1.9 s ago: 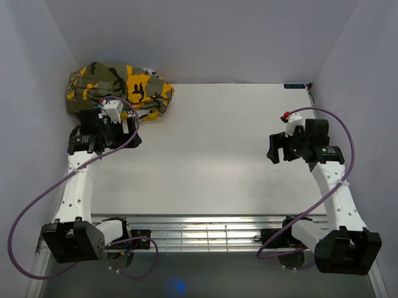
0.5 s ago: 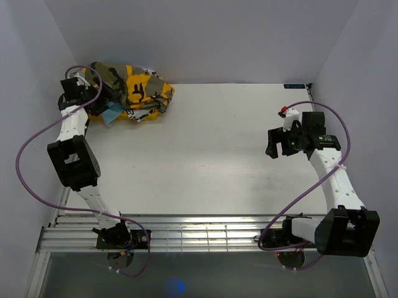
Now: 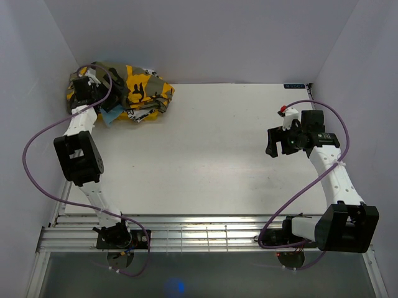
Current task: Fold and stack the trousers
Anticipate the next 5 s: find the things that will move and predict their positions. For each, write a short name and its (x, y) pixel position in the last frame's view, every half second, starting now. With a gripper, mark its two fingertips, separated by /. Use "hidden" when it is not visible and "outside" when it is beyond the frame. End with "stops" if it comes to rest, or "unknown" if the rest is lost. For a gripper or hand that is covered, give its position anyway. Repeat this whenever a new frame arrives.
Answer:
orange and olive camouflage trousers: (118, 88) (119, 88) (127, 79) (161, 66) (226, 93) (246, 126) (225, 148) (215, 148) (212, 148) stops
robot's left gripper: (120, 102)/(129, 91) (128, 96)/(132, 92) (127, 64)/(127, 64) (172, 46)/(172, 46) (233, 45)/(233, 45) (209, 83)/(209, 83) (176, 119)/(191, 122) (126, 136)/(144, 138) (121, 164)/(137, 163) (132, 156)/(136, 154) (129, 158)/(139, 153)
robot's right gripper: (266, 151)/(283, 146) (267, 152)/(284, 147) (268, 149)/(285, 144) (275, 139)/(293, 135) (292, 131)/(310, 128) (287, 137)/(304, 130) (286, 166)/(300, 156) (269, 184)/(279, 171) (267, 176)/(277, 167) (277, 163)/(280, 160) (274, 175)/(284, 171)

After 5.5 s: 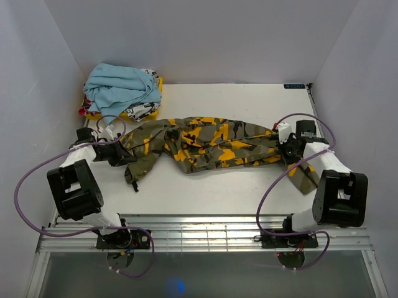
orange and olive camouflage trousers: (211, 147) (208, 155) (204, 156) (204, 156) (204, 156) (204, 156) (204, 156) (205, 161) (204, 168) (201, 170) (201, 170)
robot's left gripper: (135, 160)/(136, 159) (114, 146)/(114, 146) (104, 151)/(118, 146) (95, 167)/(108, 164) (105, 169)/(115, 166) (102, 161)/(111, 163) (102, 158)/(102, 158) (84, 153)/(84, 153) (84, 156)/(84, 156) (80, 150)/(80, 150) (85, 156)/(85, 156)
robot's right gripper: (283, 161)/(283, 161) (310, 144)/(310, 144) (296, 165)/(307, 155) (295, 182)/(307, 173) (281, 181)/(293, 178) (285, 179)/(285, 179) (314, 162)/(314, 162) (341, 159)/(341, 159) (336, 172)/(336, 172) (323, 182)/(331, 171) (288, 197)/(291, 178)

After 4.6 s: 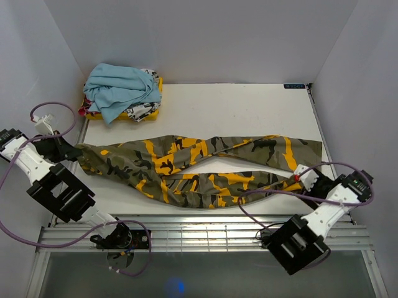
orange and olive camouflage trousers: (201, 170) (201, 170) (201, 170) (201, 164) (201, 163) (201, 163) (205, 156) (208, 152) (202, 150) (200, 146) (201, 147)
robot's left gripper: (81, 152)/(81, 152) (85, 157)/(85, 157) (94, 151)/(94, 151) (63, 131)/(78, 132) (89, 183)/(97, 193) (98, 175)/(106, 186) (91, 162)/(91, 162) (82, 155)/(82, 155) (77, 144)/(77, 144) (103, 130)/(103, 130) (86, 142)/(99, 147)
robot's right gripper: (305, 199)/(314, 185) (286, 187)/(288, 168) (282, 186)/(282, 182) (293, 162)/(293, 162) (294, 164)/(294, 164) (294, 163)/(294, 163) (301, 155)/(301, 155) (326, 148)/(326, 148) (323, 130)/(323, 130) (288, 100)/(290, 98) (326, 137)/(341, 122)

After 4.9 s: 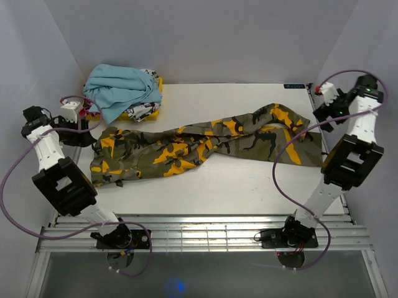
orange and olive camouflage trousers: (201, 147) (201, 147) (201, 146) (199, 145) (210, 147) (209, 147) (206, 146) (203, 145) (203, 148) (205, 153) (204, 154)
robot's left gripper: (82, 137)/(95, 140) (111, 178)/(121, 186) (109, 173)/(118, 183) (99, 161)/(99, 161) (92, 152)/(99, 157) (109, 172)/(116, 174) (114, 165)/(114, 165) (86, 142)/(86, 142) (80, 135)/(80, 135) (92, 150)/(92, 150) (79, 166)/(92, 168)
robot's right gripper: (320, 128)/(334, 114) (294, 176)/(301, 160) (296, 161)/(297, 156) (306, 152)/(306, 152) (316, 151)/(316, 151) (313, 156)/(313, 156) (314, 156)/(314, 156) (316, 162)/(316, 162) (328, 163)/(328, 163) (329, 178)/(329, 178) (326, 189)/(326, 189)

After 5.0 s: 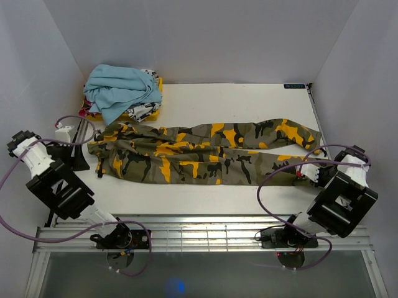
orange and olive camouflage trousers: (204, 154) (204, 155) (200, 157) (195, 167) stops
robot's left gripper: (77, 166)/(90, 167) (99, 169)/(110, 168) (94, 182)/(94, 182) (67, 190)/(80, 190) (86, 151)/(99, 154) (95, 153)/(107, 153) (94, 153)/(107, 152) (89, 143)/(102, 140) (90, 144)/(103, 142) (92, 147)/(105, 144) (92, 148)/(105, 145)
robot's right gripper: (325, 190)/(325, 190) (328, 183)/(328, 183) (326, 183)/(326, 183) (323, 192)/(326, 173) (303, 147)/(313, 137) (297, 138)/(310, 138) (299, 136)/(301, 136) (322, 114)/(322, 114) (309, 115)/(322, 115) (294, 136)/(305, 139) (301, 136)/(301, 136)

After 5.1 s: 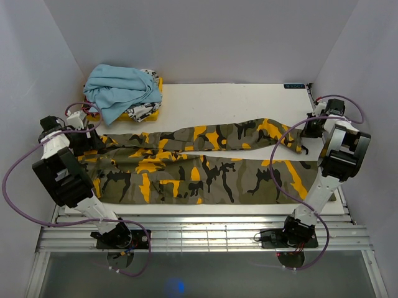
robot's left gripper: (92, 148)/(105, 145) (91, 148)/(105, 145) (91, 149)/(104, 146) (83, 141)/(96, 138) (84, 129)/(96, 128) (106, 142)/(106, 142) (98, 121)/(98, 121) (97, 123)/(97, 123) (82, 118)/(96, 121) (96, 126)/(107, 134) (126, 133)/(131, 144)
robot's right gripper: (301, 135)/(301, 135) (314, 99)/(314, 99) (318, 104)/(318, 104) (320, 119)/(322, 119) (295, 125)/(311, 120) (275, 153)/(284, 145) (282, 151)/(287, 146) (290, 149)/(291, 148) (291, 149)/(296, 139) (291, 157)/(292, 152) (295, 137)/(295, 137)

